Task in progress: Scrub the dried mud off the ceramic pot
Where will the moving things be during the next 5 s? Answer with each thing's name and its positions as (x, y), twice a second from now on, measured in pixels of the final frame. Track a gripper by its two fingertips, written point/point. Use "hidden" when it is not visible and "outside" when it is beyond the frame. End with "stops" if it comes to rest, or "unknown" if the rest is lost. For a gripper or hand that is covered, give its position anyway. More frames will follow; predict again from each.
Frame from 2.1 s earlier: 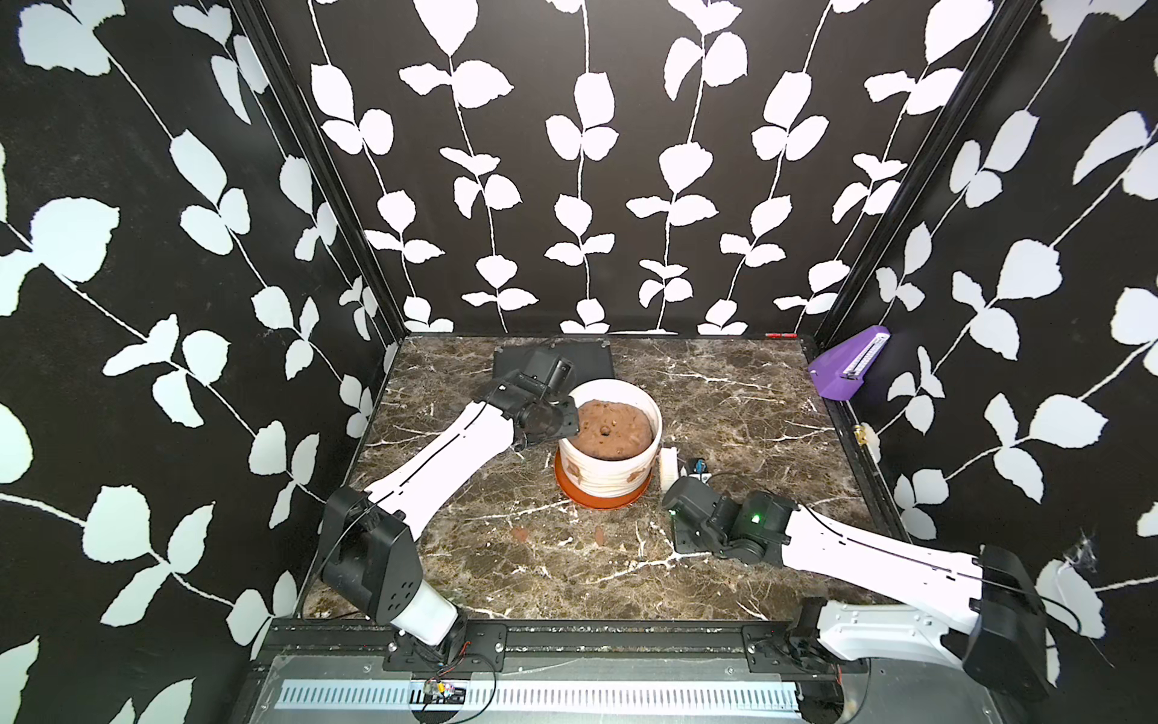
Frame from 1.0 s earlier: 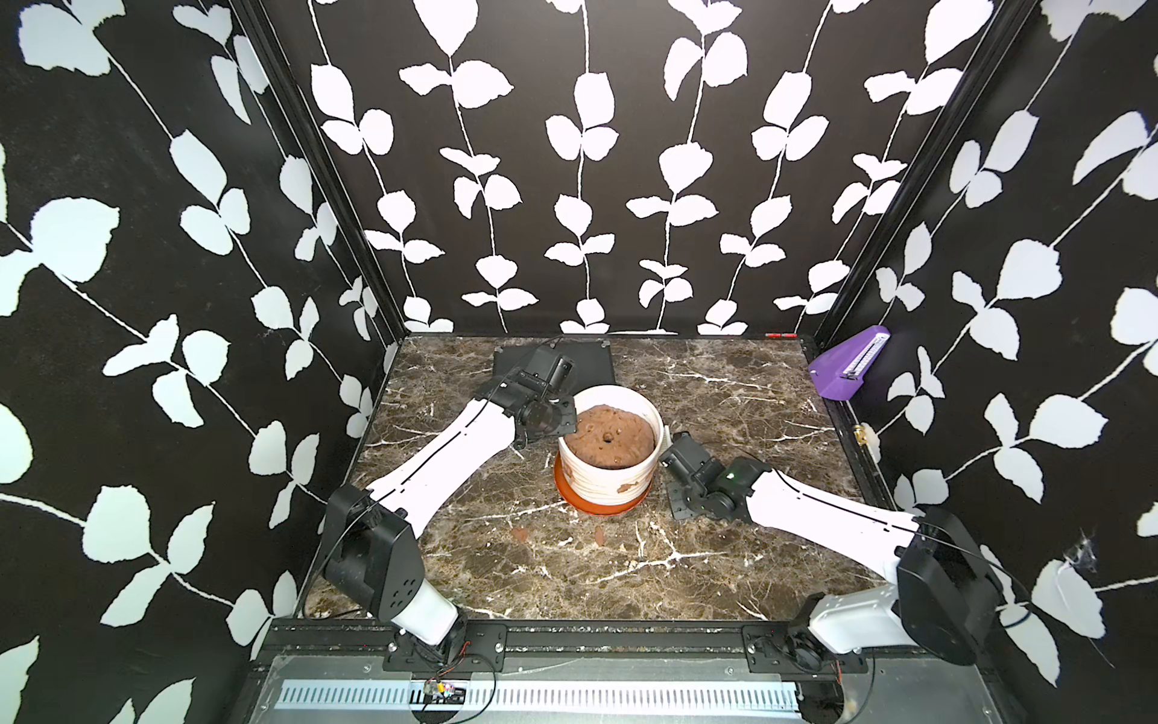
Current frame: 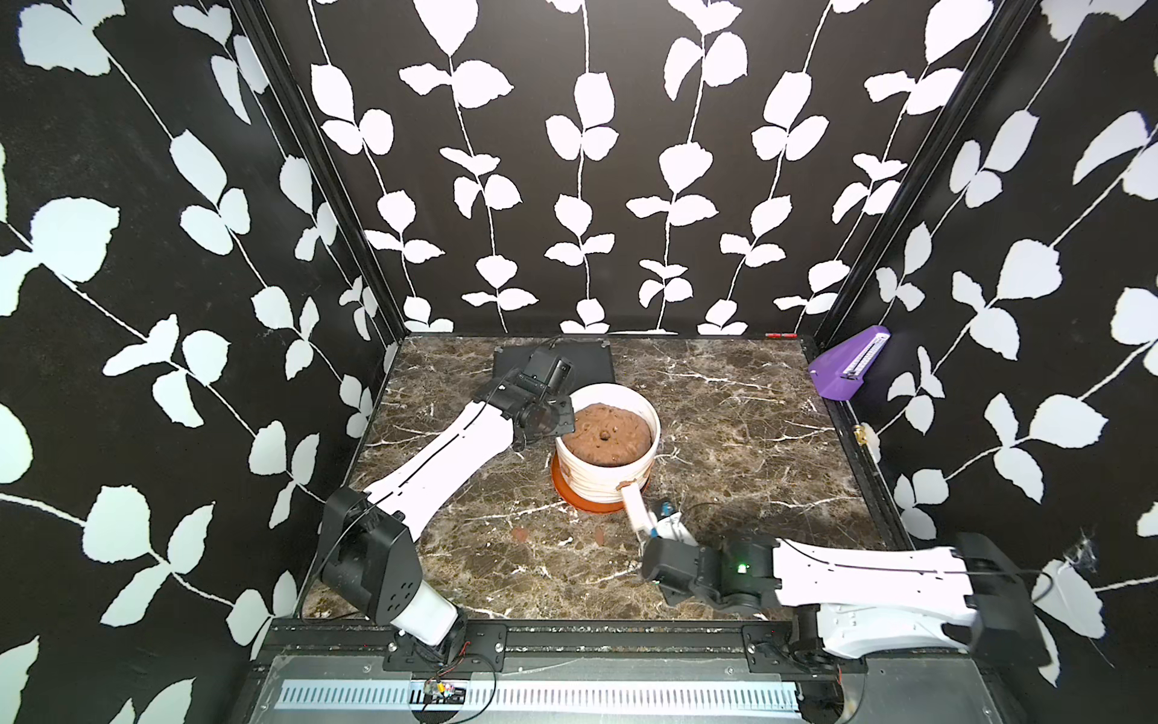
white ceramic pot with soil: (606, 443) (606, 443) (606, 443) (606, 443) (606, 443) (603, 438) (607, 437) (612, 438) (617, 435) (632, 429) (640, 425)
orange saucer: (599, 474) (599, 474) (599, 474) (599, 474) (599, 474) (602, 470) (604, 470) (606, 471) (614, 467) (633, 458) (644, 453)
white and blue scrub brush: (650, 527) (687, 502) (663, 500) (647, 530) (652, 536) (665, 539) (686, 519) (679, 514) (673, 508) (683, 502) (692, 495)
robot's left gripper: (558, 424)/(560, 424) (558, 424)/(560, 424) (558, 424)/(560, 424) (558, 424)/(560, 424) (552, 425)/(564, 423) (557, 422)/(560, 422) (554, 431)/(561, 428) (554, 415)/(572, 407) (574, 397)/(587, 394) (584, 408)/(586, 407) (591, 410)/(604, 406)
robot's right gripper: (664, 565)/(668, 563) (696, 533)/(701, 532) (678, 529)/(682, 528) (657, 572)/(661, 569) (672, 574)/(676, 572) (694, 579)/(698, 577) (704, 561)/(709, 560) (689, 549)/(693, 549) (681, 546)/(686, 546) (682, 545)/(687, 545) (706, 533)/(710, 534)

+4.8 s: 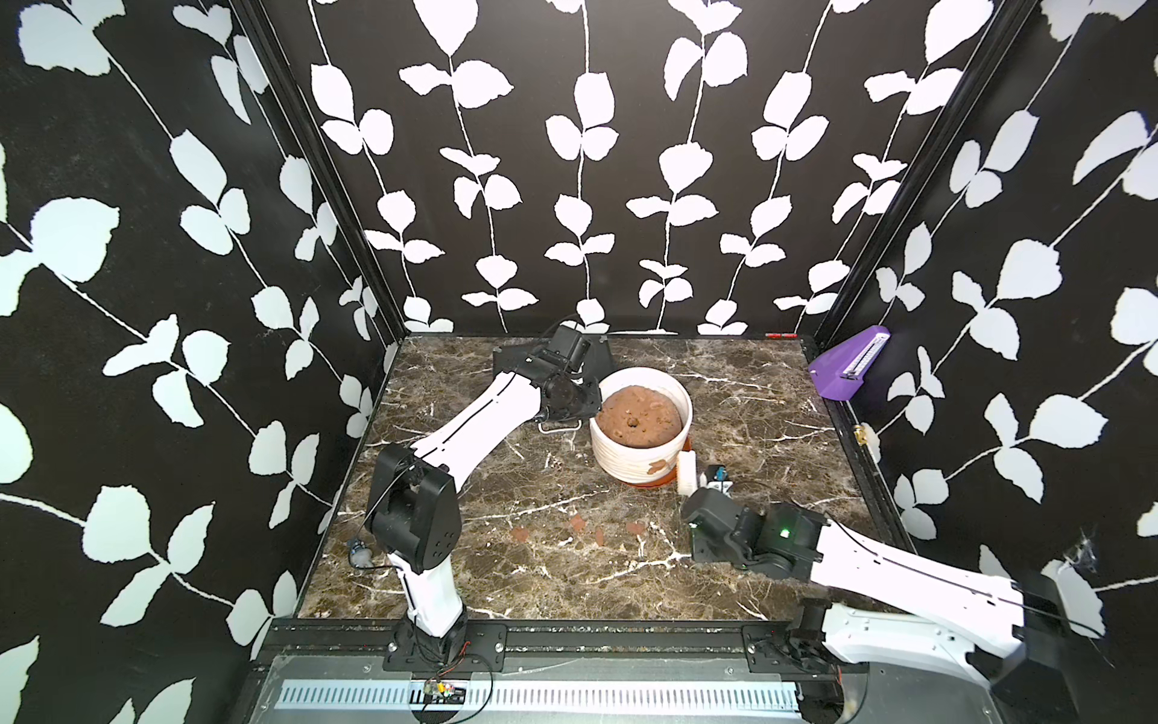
white and blue scrub brush: (689, 498) (697, 492) (694, 488) (660, 507) (667, 502) (686, 489) (685, 490) (671, 498) (652, 510) (655, 514) (674, 513)
robot's right gripper: (696, 534)/(700, 534) (705, 528)/(710, 528) (698, 515)/(703, 515) (674, 541)/(678, 540) (688, 548)/(693, 547) (691, 519)/(696, 518) (690, 520)/(695, 520) (684, 529)/(689, 528) (641, 534)/(645, 532) (658, 557)/(662, 554) (699, 541)/(704, 539)

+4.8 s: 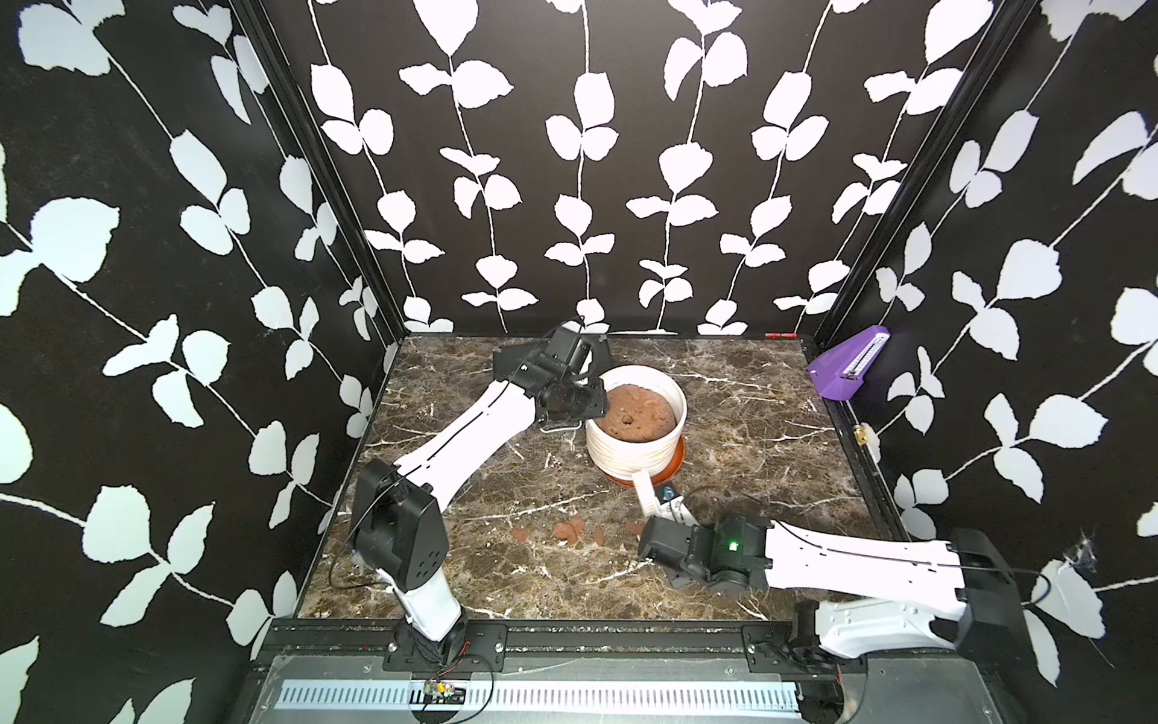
white and blue scrub brush: (657, 516) (699, 509) (724, 506) (726, 509) (727, 512) (729, 513) (730, 515) (731, 516) (736, 514) (741, 511) (747, 509)
robot's left gripper: (591, 408)/(607, 405) (588, 402)/(591, 403) (587, 406)/(590, 406) (589, 408)/(592, 408) (590, 410)/(593, 410) (590, 410)/(594, 410) (592, 416)/(596, 415) (603, 412)/(625, 405) (605, 399)/(626, 394) (618, 417)/(638, 414) (590, 396)/(616, 395)
robot's right gripper: (675, 549)/(679, 547) (732, 538)/(737, 538) (733, 542)/(738, 542) (733, 545)/(738, 546) (734, 549)/(739, 549) (735, 550)/(740, 551) (736, 552)/(741, 553) (736, 552)/(741, 552) (734, 551)/(739, 552) (725, 542)/(730, 543) (741, 534)/(745, 535)

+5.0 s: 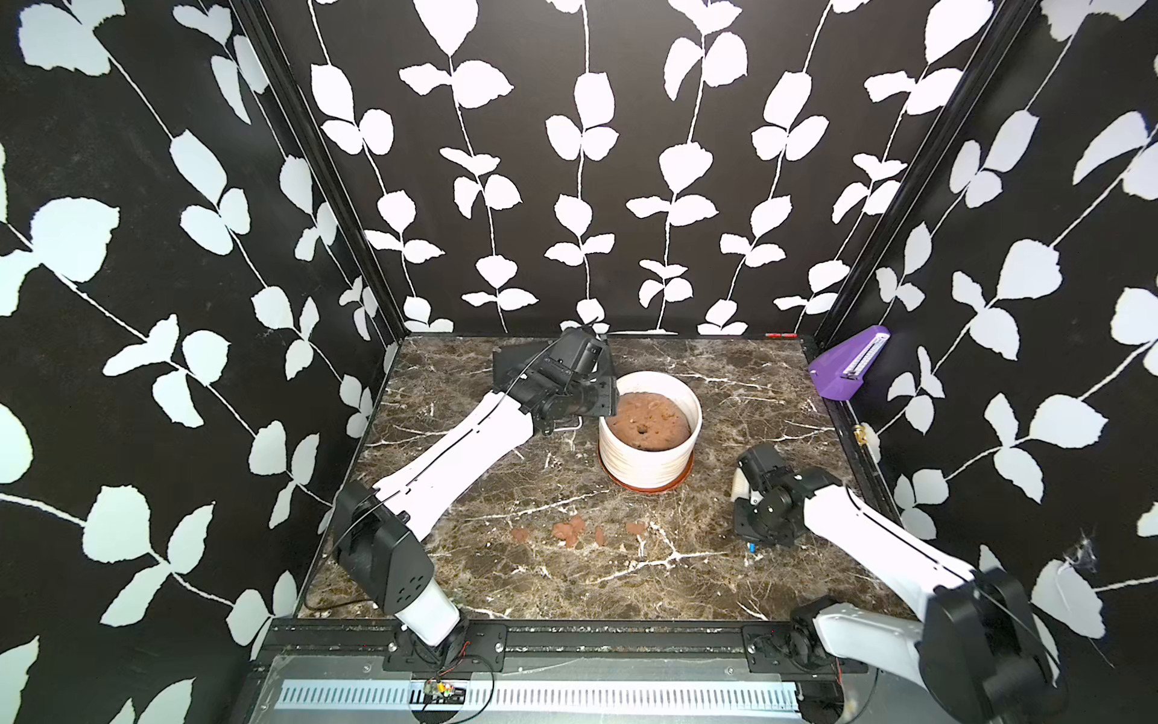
robot's left gripper: (590, 396)/(616, 395) (600, 416)/(621, 415) (609, 422)/(629, 422) (601, 409)/(625, 413) (530, 378)/(569, 386) (477, 416)/(526, 419) (475, 404)/(527, 406) (510, 423)/(559, 424) (519, 445)/(567, 447) (517, 448)/(565, 451) (498, 410)/(550, 414)
robot's right gripper: (741, 534)/(745, 535) (738, 525)/(742, 526) (738, 528)/(760, 534) (739, 507)/(768, 515) (733, 487)/(762, 495) (738, 460)/(771, 472) (717, 436)/(743, 443) (707, 446)/(727, 450) (701, 430)/(721, 434) (707, 427)/(707, 427) (716, 422)/(764, 430)

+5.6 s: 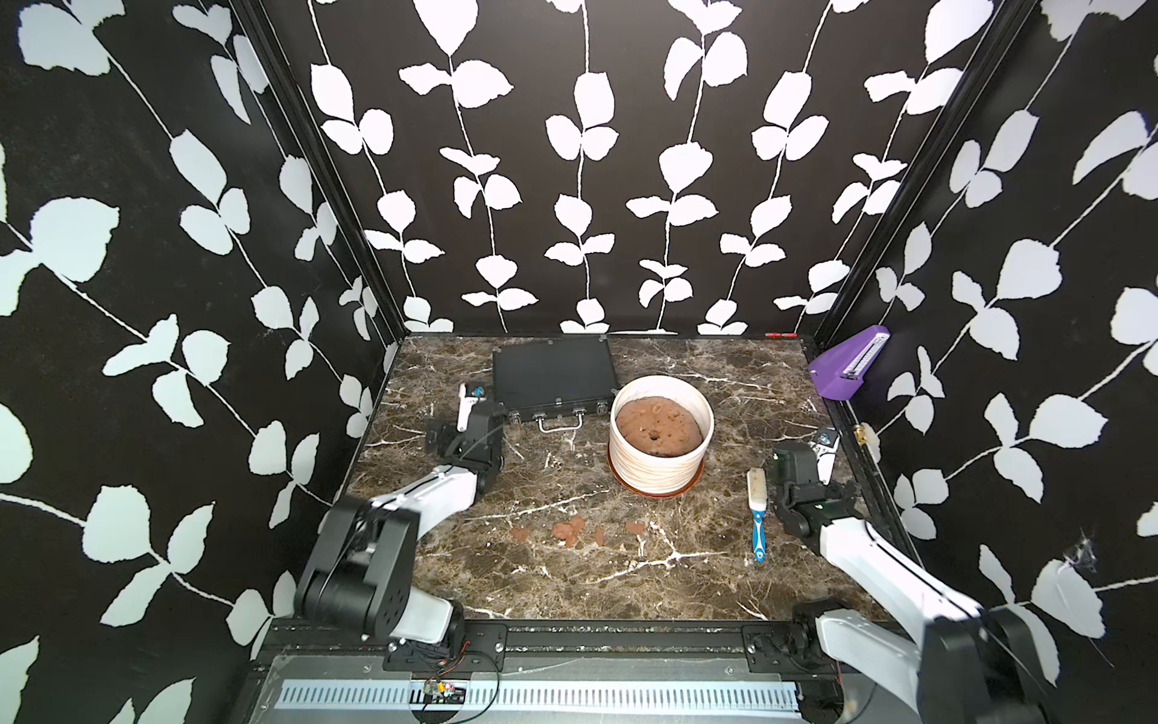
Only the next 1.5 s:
robot's right gripper: (795, 461)/(843, 482) (760, 443)/(803, 452) (757, 433)/(800, 441) (757, 433)/(800, 441)

